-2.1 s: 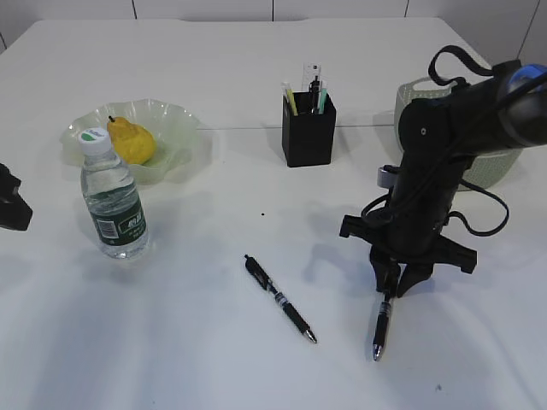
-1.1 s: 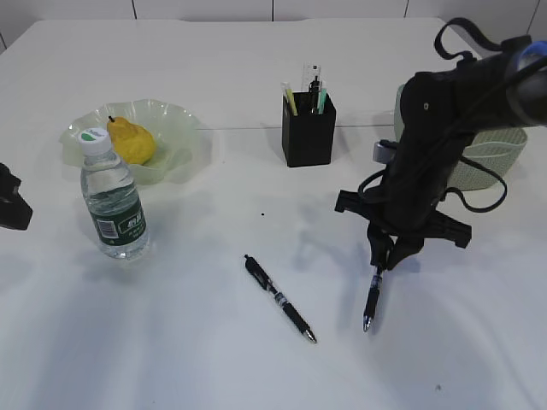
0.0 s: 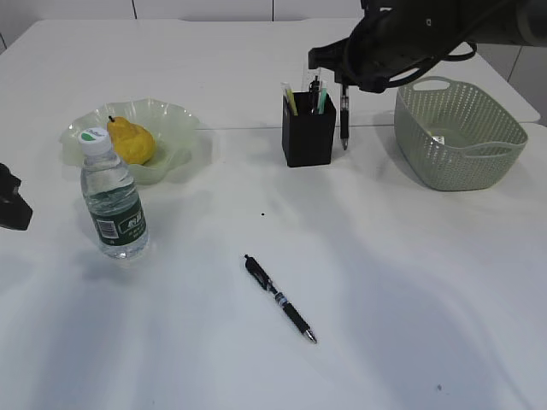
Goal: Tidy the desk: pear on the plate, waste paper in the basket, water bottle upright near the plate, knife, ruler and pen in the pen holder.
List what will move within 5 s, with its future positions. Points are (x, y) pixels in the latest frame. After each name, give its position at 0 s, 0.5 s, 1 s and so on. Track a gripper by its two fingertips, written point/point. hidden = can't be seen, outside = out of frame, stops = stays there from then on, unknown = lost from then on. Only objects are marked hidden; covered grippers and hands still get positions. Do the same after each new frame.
black pen: (344, 97) (301, 52) (301, 60) (309, 73) (305, 90) (302, 107) (300, 117) hidden hidden hidden hidden
robot's right gripper: (340, 75)/(347, 75) (298, 28)/(305, 27) (296, 33)/(302, 32) (302, 64)/(308, 63) (298, 72)/(317, 69) (318, 71)/(340, 70) (348, 82)/(373, 80) (317, 132)/(343, 130) (263, 174)/(291, 165) (244, 243)/(269, 227) (250, 273)/(273, 256)

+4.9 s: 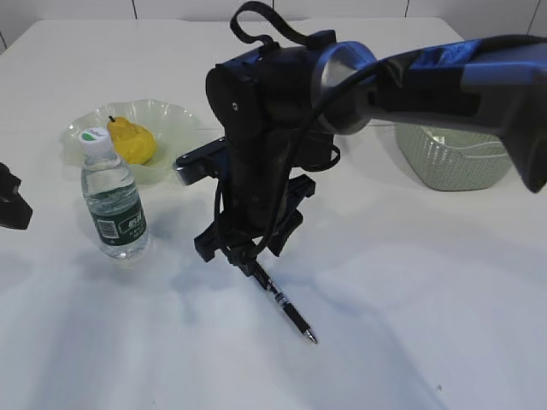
black pen: (280, 298) (280, 298) (280, 298) (280, 298) (280, 298) (279, 301) (281, 288) (292, 223) (319, 122) (307, 66) (308, 76)
robot's left gripper: outside/(29, 218) outside/(29, 218) outside/(29, 218) outside/(29, 218) outside/(29, 218) outside/(29, 218) outside/(27, 219) outside/(23, 225) outside/(20, 232) outside/(17, 241) outside/(17, 241)
robot's right gripper: (250, 269)/(273, 252) (248, 285)/(271, 269) (251, 279)/(274, 264) (251, 279)/(274, 263) (253, 292)/(276, 276) (256, 289)/(267, 282) (261, 286)/(267, 282) (275, 207)/(281, 204) (302, 104)/(309, 102) (299, 39)/(305, 36) (298, 31)/(304, 30)

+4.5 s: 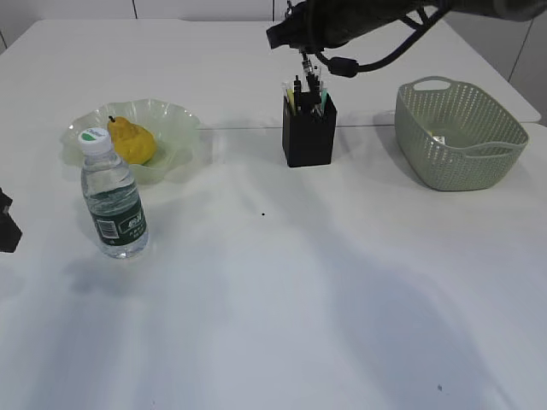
black pen: (307, 66) (308, 76) (309, 85) (310, 95) (304, 118) (303, 123) stops
robot's left gripper: outside/(17, 241) outside/(17, 241) outside/(17, 241) outside/(17, 241) outside/(17, 241) outside/(17, 241) outside/(17, 241) outside/(2, 250) outside outside outside
robot's right gripper: (298, 40)/(304, 38) (298, 31)/(304, 29) (306, 50)/(312, 49) (305, 80)/(312, 78) (300, 86)/(318, 81) (318, 56)/(339, 51) (365, 115)/(387, 109) (419, 139)/(444, 134) (501, 197)/(528, 194) (543, 211)/outside outside

